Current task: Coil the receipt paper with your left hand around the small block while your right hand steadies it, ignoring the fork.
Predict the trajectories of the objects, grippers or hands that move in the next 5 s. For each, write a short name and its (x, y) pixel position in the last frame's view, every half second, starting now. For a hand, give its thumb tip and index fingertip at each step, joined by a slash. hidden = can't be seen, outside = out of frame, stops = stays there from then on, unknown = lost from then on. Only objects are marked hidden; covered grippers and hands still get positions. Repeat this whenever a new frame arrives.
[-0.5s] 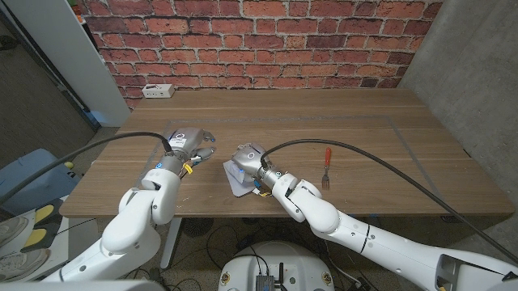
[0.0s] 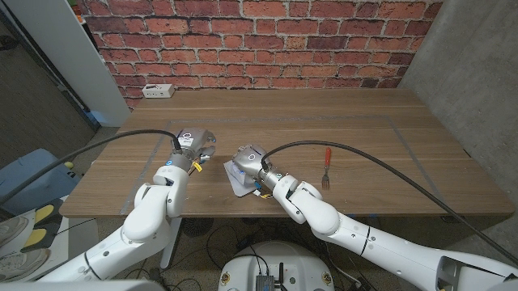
left robot hand: (214, 150)/(215, 141) (221, 151)/(221, 141) (228, 152)/(228, 142) (234, 153)/(235, 142) (237, 153)/(237, 142) (240, 155)/(241, 146) (242, 162)/(244, 152) (243, 165)/(246, 157) (241, 167)/(247, 157) (239, 170)/(246, 160) (239, 172)/(246, 162)
right robot hand: (244, 181)/(233, 160) (246, 184)/(237, 157) (248, 186)/(242, 155) (252, 189)/(248, 153) (262, 191)/(260, 153) (281, 173)/(279, 142) (287, 152)/(290, 127) (288, 141)/(297, 117) (288, 137)/(299, 114) stops

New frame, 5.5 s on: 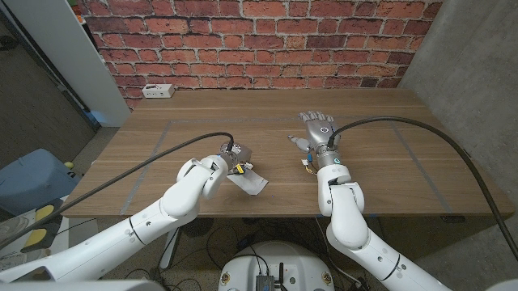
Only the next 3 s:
left robot hand: (240, 172)/(248, 163) (242, 173)/(248, 164) (248, 175)/(253, 165) (249, 170)/(255, 154) (252, 161)/(257, 142) (256, 148)/(257, 127) (254, 137)/(251, 116)
right robot hand: (288, 137)/(299, 114) (289, 138)/(299, 116) (289, 139)/(299, 118) (288, 138)/(299, 118) (285, 136)/(297, 116) (280, 129)/(291, 112) (278, 122)/(288, 109)

